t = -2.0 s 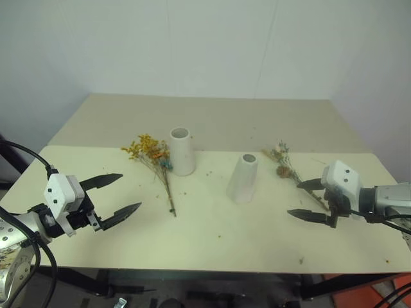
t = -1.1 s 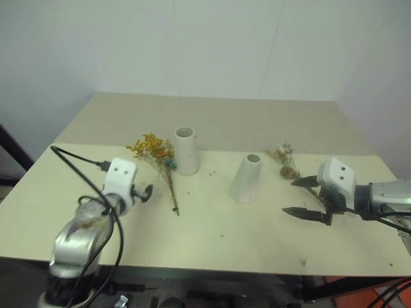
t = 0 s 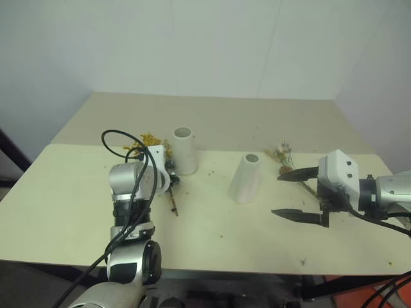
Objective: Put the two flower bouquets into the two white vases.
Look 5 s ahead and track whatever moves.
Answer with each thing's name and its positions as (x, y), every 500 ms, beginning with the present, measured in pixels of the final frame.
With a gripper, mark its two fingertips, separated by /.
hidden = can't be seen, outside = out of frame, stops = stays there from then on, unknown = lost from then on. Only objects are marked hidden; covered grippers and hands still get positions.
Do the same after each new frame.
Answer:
yellow flower bouquet: (156, 159) (154, 157) (105, 107) (101, 66) (102, 39) (137, 44) (157, 49) (174, 68) (175, 80) (169, 93) (164, 98)
left gripper: (155, 180)/(173, 179) (158, 176)/(161, 176) (112, 131)/(115, 131) (127, 92)/(130, 92) (141, 66)/(143, 67) (167, 81)/(169, 83) (177, 92)/(179, 93) (186, 111)/(188, 112) (182, 117)/(190, 122) (172, 119)/(188, 130) (162, 108)/(180, 128)
right gripper: (277, 178)/(271, 211) (276, 180)/(270, 212) (276, 178)/(268, 209) (275, 177)/(264, 207) (272, 180)/(259, 209) (278, 183)/(263, 211) (279, 182)/(263, 210) (279, 183)/(263, 210) (280, 182)/(264, 209) stops

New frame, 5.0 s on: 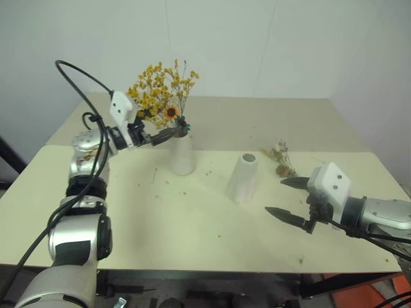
yellow flower bouquet: (164, 98) (159, 99) (161, 99) (157, 99) stops
green bouquet with pine cone: (288, 169) (287, 169) (288, 170) (286, 169) (287, 167) (297, 148) (305, 112) (292, 85) (280, 66) (272, 83) (268, 89)
left gripper: (162, 108)/(180, 128) (128, 146)/(142, 171) (143, 166)/(152, 197) (178, 170)/(184, 202) (192, 172)/(197, 203) (190, 170)/(196, 201) (189, 168)/(195, 199) (186, 165)/(193, 196) stops
right gripper: (280, 182)/(265, 207) (298, 177)/(281, 200) (308, 171)/(291, 189) (301, 172)/(286, 185) (297, 173)/(287, 181) (301, 158)/(298, 160) (302, 125)/(300, 127) (284, 104)/(281, 106) (267, 89)/(264, 91) (260, 106)/(257, 108) (258, 109)/(254, 111)

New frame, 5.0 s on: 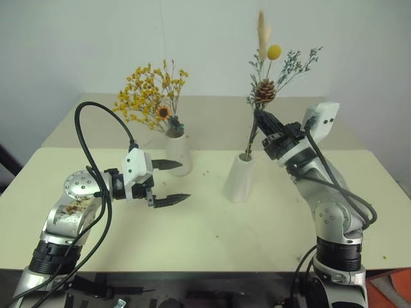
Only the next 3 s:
green bouquet with pine cone: (268, 89) (261, 99) (264, 116) (270, 134) stops
left gripper: (183, 165)/(191, 194) (183, 165)/(191, 194) (183, 164)/(191, 194) (177, 164)/(185, 194) (164, 164)/(173, 194) (151, 163)/(161, 194) (146, 162)/(157, 193)
right gripper: (258, 109)/(254, 111) (251, 120)/(248, 122) (257, 128)/(245, 132) (272, 140)/(248, 152) (283, 158)/(263, 175) (295, 175)/(279, 197) (299, 183)/(285, 207)

